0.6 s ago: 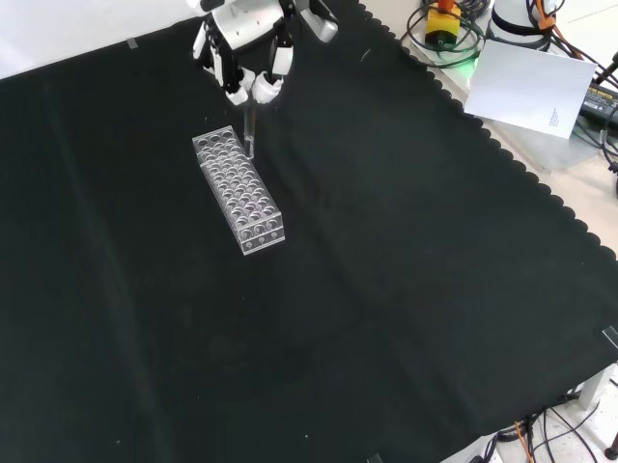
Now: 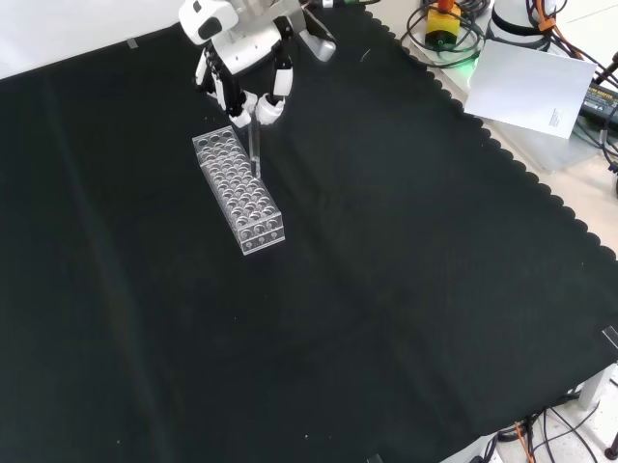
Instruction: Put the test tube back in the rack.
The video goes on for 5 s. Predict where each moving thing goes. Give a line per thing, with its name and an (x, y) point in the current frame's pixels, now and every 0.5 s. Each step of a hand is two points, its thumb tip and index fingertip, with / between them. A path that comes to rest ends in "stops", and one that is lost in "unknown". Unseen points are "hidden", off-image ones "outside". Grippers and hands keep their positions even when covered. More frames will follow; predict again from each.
clear test tube: (254, 147) (251, 150) (248, 154) (247, 154) (250, 156) (255, 159) (259, 162) (259, 163) (258, 165) stops
white robot hand: (262, 119)/(244, 123) (258, 124)/(240, 128) (254, 129)/(236, 133) (252, 130)/(235, 135) (255, 131)/(237, 136) (260, 133)/(241, 138) (263, 136)/(245, 142) (263, 137)/(245, 143) (263, 139)/(245, 145) (263, 141)/(246, 147) (263, 144)/(246, 150)

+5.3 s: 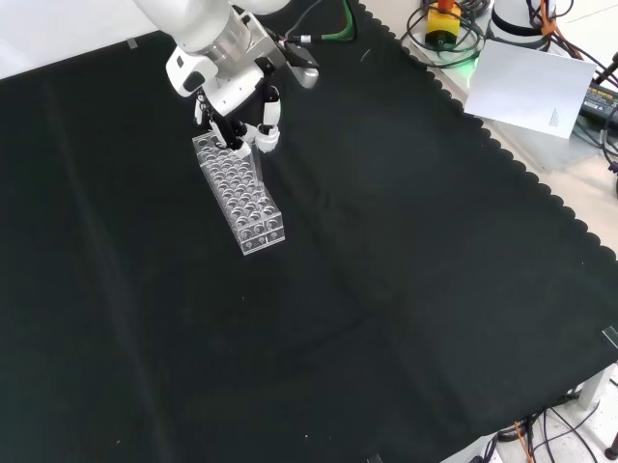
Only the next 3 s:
clear test tube: (258, 172) (256, 179) (254, 182) (256, 186) stops
white robot hand: (263, 147)/(246, 153) (259, 155)/(244, 161) (257, 157)/(241, 164) (259, 162)/(244, 169) (261, 167)/(246, 173) (267, 166)/(221, 177) (270, 165)/(203, 179)

